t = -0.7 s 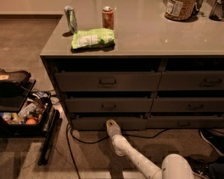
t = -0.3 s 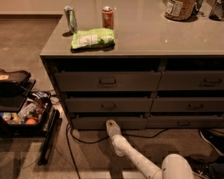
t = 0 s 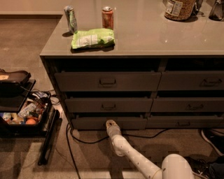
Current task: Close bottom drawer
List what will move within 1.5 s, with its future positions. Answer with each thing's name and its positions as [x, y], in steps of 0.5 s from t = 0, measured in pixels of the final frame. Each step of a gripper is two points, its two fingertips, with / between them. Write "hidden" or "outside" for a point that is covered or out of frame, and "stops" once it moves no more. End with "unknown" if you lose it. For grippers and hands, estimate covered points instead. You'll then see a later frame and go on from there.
white robot gripper: [109, 120]/[111, 120] [109, 120]/[111, 120] [103, 123]/[114, 119] [100, 126]/[119, 118]

